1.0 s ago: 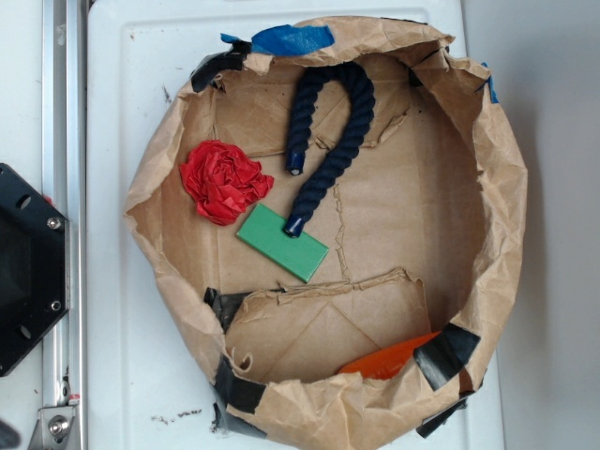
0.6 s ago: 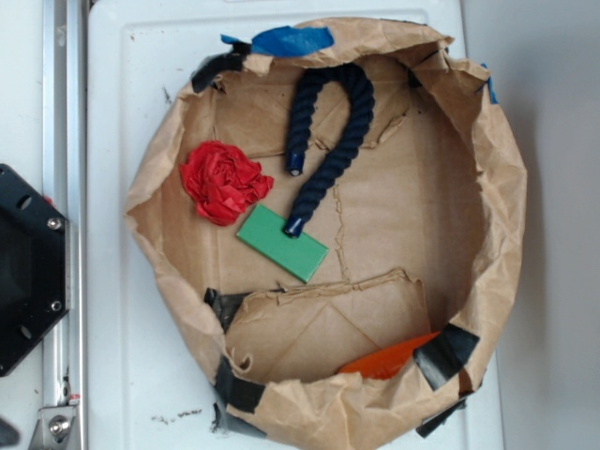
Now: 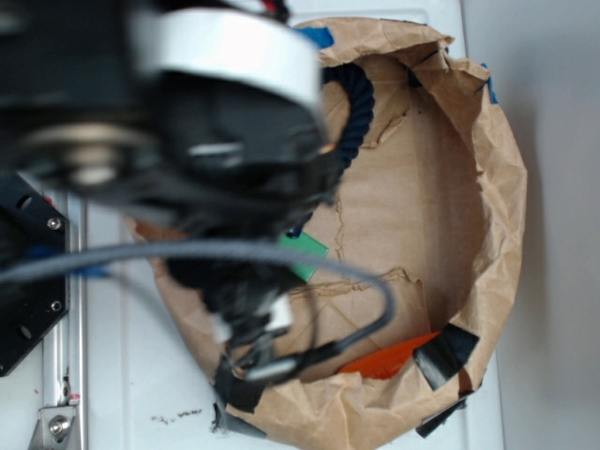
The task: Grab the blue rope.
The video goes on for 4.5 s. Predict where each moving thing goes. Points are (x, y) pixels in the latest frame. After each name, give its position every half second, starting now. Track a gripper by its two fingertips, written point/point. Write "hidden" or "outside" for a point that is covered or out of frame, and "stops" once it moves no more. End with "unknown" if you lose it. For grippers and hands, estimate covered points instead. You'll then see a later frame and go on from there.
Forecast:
dark blue rope: (330, 137) (330, 137) (330, 137) (330, 137) (330, 137) (330, 137) (326, 137) (315, 136) (314, 143) (307, 150)
robot's right gripper: (218, 183)/(243, 309) (293, 147)/(342, 247) (298, 160)/(348, 254) (321, 186)/(366, 262) (340, 150)/(387, 222) (362, 127)/(411, 194) (357, 129)/(403, 194) (339, 145)/(381, 205) (342, 164)/(369, 204) (338, 178)/(358, 208)

